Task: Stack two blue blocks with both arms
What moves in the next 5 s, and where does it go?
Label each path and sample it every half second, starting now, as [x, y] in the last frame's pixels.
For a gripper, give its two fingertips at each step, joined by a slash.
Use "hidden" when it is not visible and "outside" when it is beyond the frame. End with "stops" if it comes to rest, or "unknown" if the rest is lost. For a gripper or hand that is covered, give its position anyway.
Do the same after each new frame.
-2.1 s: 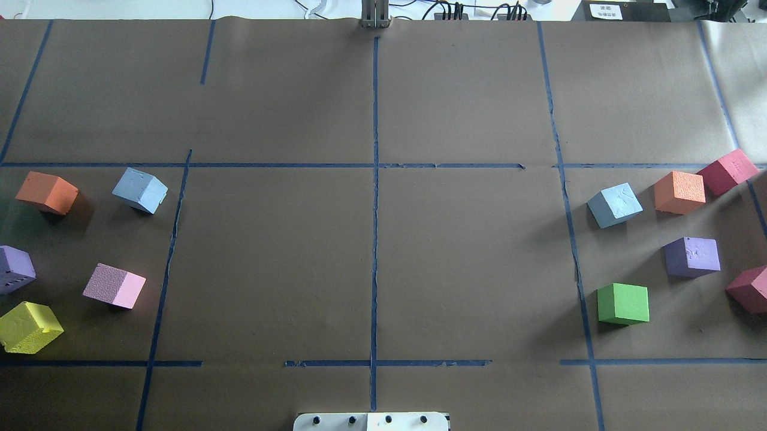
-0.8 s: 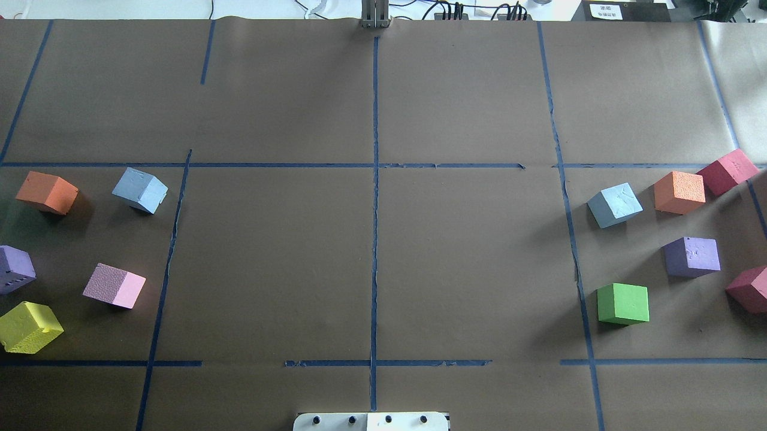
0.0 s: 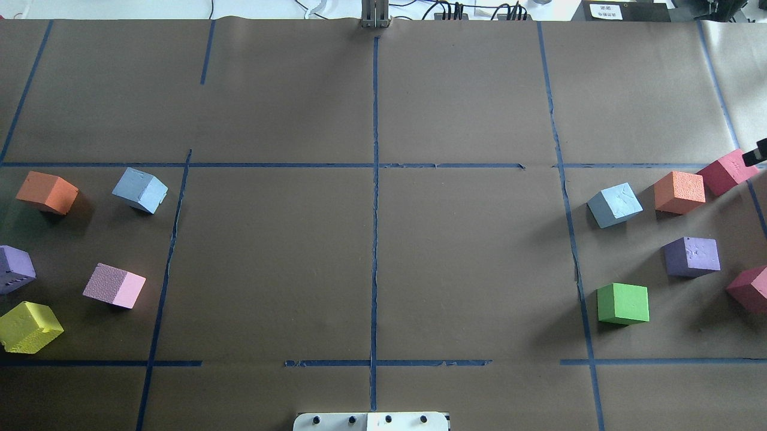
light blue block: [615, 205] [615, 205] [615, 205] [615, 205] [614, 205] [613, 206] [612, 206] [613, 192] [537, 194] [443, 200] [376, 216]
robot's right gripper: [748, 161]/outside [667, 175]/[713, 176] [617, 196]/[661, 192] [597, 204]/[638, 194] [603, 205]/[643, 191] [596, 209]/[635, 196] [596, 213]/[629, 203] [603, 198]/[627, 191] [536, 181]/[561, 177] [414, 200]/[442, 200] [359, 218]/[386, 219]

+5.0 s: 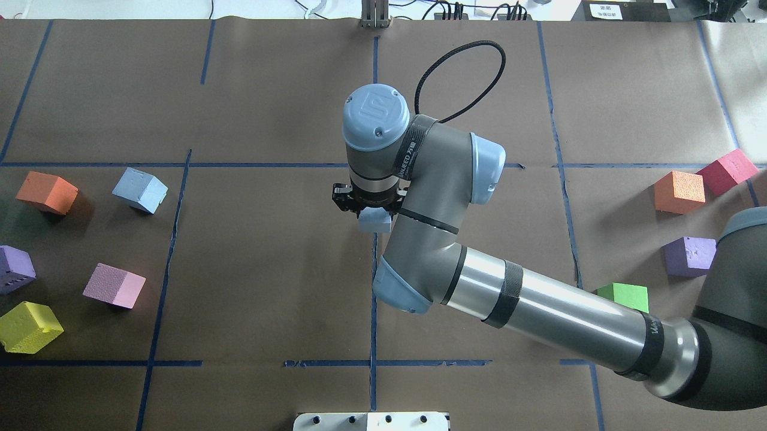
robot's left gripper: outside outside outside outside outside [13, 162]/[56, 181] [82, 175]/[123, 191] [112, 184]/[151, 198] [118, 184]/[157, 198] [120, 185]/[159, 198] [132, 188]/[156, 195]
robot's right gripper: [359, 217]/[387, 218] [364, 222]/[390, 223] [360, 221]/[396, 222] [349, 207]/[394, 210] [374, 174]/[423, 179] [451, 153]/[504, 153] [505, 147]/[559, 143] [511, 147]/[565, 143] [512, 147]/[566, 143] [515, 143]/[569, 140] [518, 137]/[573, 134]

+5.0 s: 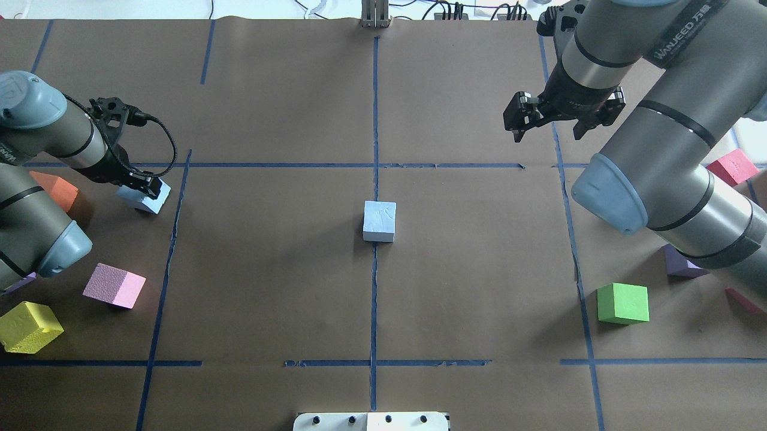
light blue block: [144, 193] [211, 189] [279, 186] [346, 182] [368, 198] [376, 205] stops
robot's left gripper: [132, 188]/[156, 195] [141, 177]/[166, 182] [228, 159]/[256, 159] [332, 180]/[360, 177] [357, 200]/[383, 198] [362, 203]/[388, 202] [366, 205]/[391, 203] [361, 203]/[396, 201] [355, 195]/[403, 193] [322, 172]/[375, 168] [179, 140]/[234, 145]
robot's right gripper: [518, 137]/[573, 135] [544, 122]/[599, 118] [663, 119]/[714, 106] [758, 124]/outside outside outside outside outside outside outside outside

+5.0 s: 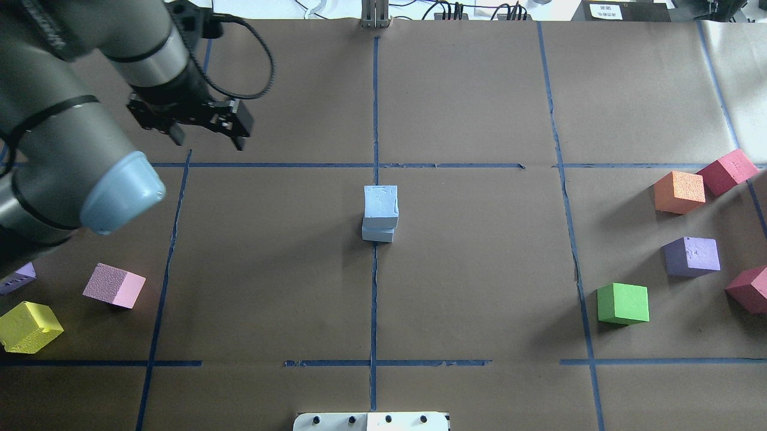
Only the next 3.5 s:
robot's left gripper: [188, 142]/[243, 146] [1, 108]/[54, 121] outside outside outside outside stops

